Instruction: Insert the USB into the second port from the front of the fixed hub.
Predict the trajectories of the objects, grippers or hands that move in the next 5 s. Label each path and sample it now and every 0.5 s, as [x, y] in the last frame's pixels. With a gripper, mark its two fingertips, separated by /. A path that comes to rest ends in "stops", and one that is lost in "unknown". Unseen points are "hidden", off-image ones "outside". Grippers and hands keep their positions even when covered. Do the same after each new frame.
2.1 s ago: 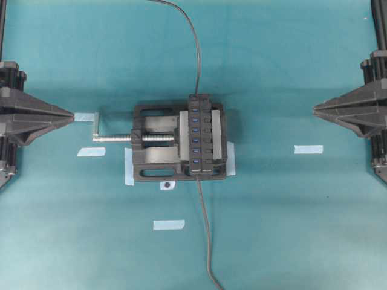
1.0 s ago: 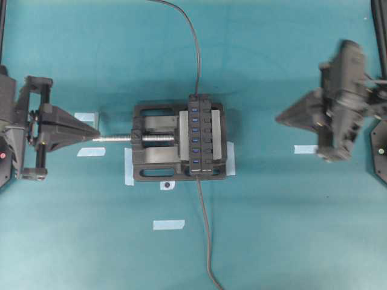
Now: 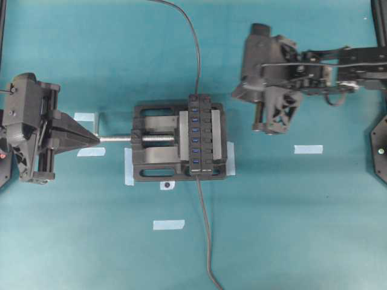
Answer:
robot's right gripper: [231, 94]/[231, 93] [211, 93]/[211, 93] [203, 95]/[203, 94] [198, 94]/[199, 92] [197, 111]/[200, 73] [194, 112]/[196, 77] [188, 109]/[190, 77] [189, 103]/[190, 84] [190, 96]/[190, 93] [188, 93]/[188, 90] [185, 103]/[185, 100]

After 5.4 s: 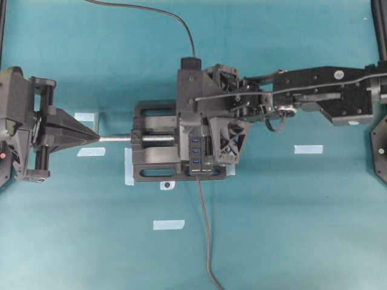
robot's right gripper: [183, 125]/[183, 122] [185, 138]/[185, 135] [188, 143]/[188, 140] [188, 145]/[188, 142] [188, 145]/[188, 142] [188, 146]/[188, 143] [189, 147]/[189, 144] [190, 149]/[190, 146] [191, 149]/[191, 146] [194, 150]/[195, 147] [195, 150]/[196, 147]

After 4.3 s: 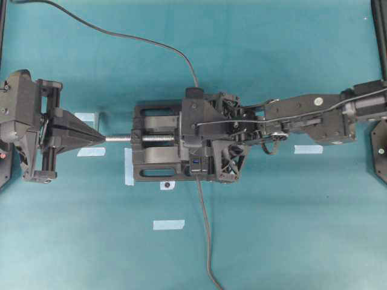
robot's right gripper: [192, 150]/[192, 147] [195, 150]/[196, 147] [196, 150]/[196, 147] [194, 149]/[194, 146] [192, 163]/[194, 131] [191, 163]/[193, 131] [192, 162]/[194, 130] [199, 159]/[200, 126] [201, 159]/[202, 125] stops

